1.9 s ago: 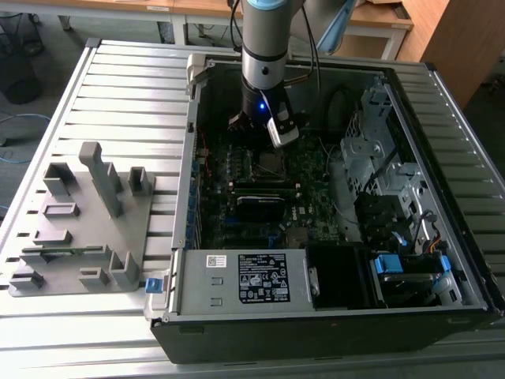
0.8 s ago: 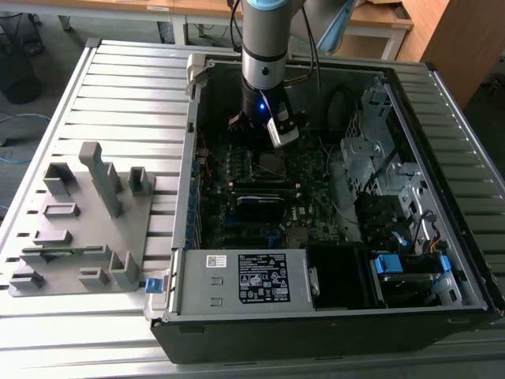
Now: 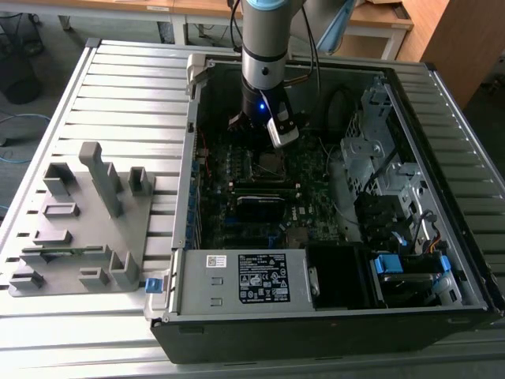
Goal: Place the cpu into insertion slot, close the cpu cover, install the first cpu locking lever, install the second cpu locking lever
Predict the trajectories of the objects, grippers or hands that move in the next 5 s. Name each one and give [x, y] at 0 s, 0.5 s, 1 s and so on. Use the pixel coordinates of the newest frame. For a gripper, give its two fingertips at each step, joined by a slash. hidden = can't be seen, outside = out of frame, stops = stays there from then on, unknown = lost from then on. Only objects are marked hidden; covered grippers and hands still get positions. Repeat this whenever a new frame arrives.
black robot gripper: [253, 163]/[257, 163] [253, 163]/[257, 163] [254, 163]/[258, 163] [254, 162]/[258, 162] [254, 159]/[258, 159] [255, 156]/[259, 156] [255, 153]/[259, 153] [257, 153]/[261, 153] [261, 152]/[264, 152] [266, 152]/[270, 152] [268, 153]/[272, 153]

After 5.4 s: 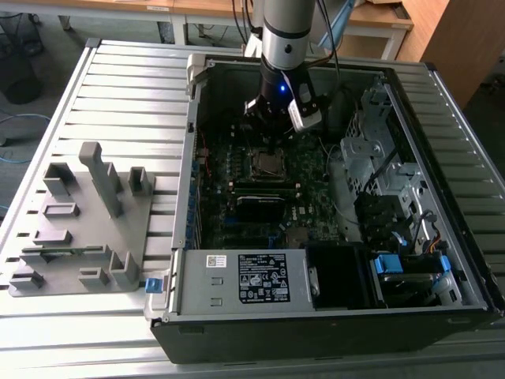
black robot gripper: [269, 154]/[273, 154] [269, 154]/[273, 154] [269, 154]/[273, 154] [270, 153]/[274, 153] [270, 152]/[274, 152] [269, 152]/[273, 152] [269, 152]/[273, 152] [266, 152]/[270, 152] [262, 153]/[266, 153] [259, 153]/[263, 153] [258, 153]/[262, 153]

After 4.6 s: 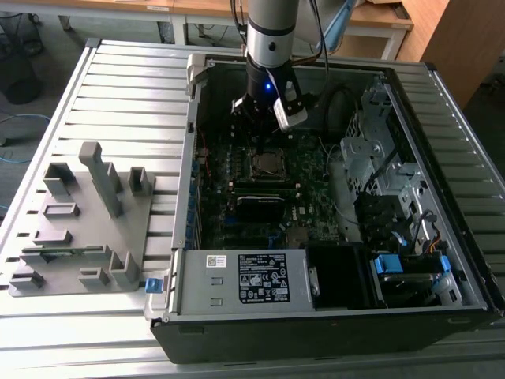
black robot gripper: [258, 153]/[262, 153] [258, 153]/[262, 153] [257, 153]/[261, 153] [255, 154]/[259, 154] [253, 154]/[257, 154] [251, 153]/[255, 153] [250, 151]/[254, 151] [249, 148]/[253, 148] [248, 145]/[252, 145] [246, 143]/[250, 143] [243, 143]/[247, 143]

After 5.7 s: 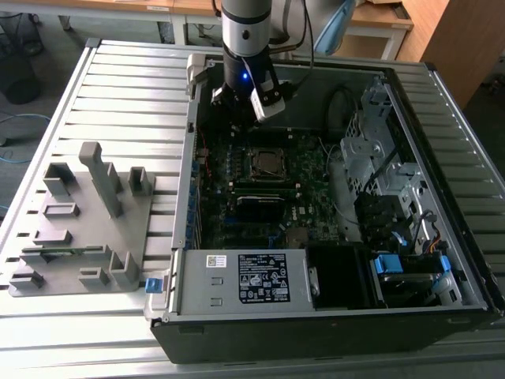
black robot gripper: [239, 143]/[243, 143] [238, 143]/[242, 143] [237, 143]/[241, 143] [236, 142]/[240, 142] [233, 141]/[237, 141] [231, 141]/[234, 141] [229, 141]/[233, 141] stops

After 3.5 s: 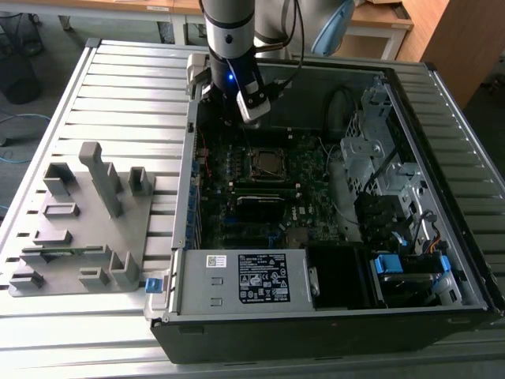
metal CPU locking lever: [247, 139] [247, 139] [247, 139] [247, 139] [247, 139] [248, 138] [249, 137] [251, 136] [258, 137] [264, 139] [264, 139]
black robot gripper: [228, 141]/[232, 141] [228, 139]/[232, 139] [228, 138]/[232, 138] [228, 137]/[232, 137] [229, 136]/[233, 136] [232, 136]/[236, 136] [239, 135]/[243, 135] [245, 135]/[249, 135] [248, 134]/[252, 134] [250, 134]/[254, 134] [252, 134]/[256, 134]

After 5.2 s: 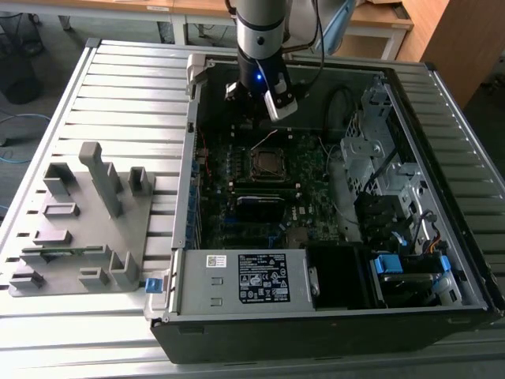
black robot gripper: [253, 134]/[257, 134] [255, 134]/[259, 134] [257, 135]/[261, 135] [259, 135]/[263, 135] [261, 135]/[265, 135] [262, 137]/[266, 137] stops

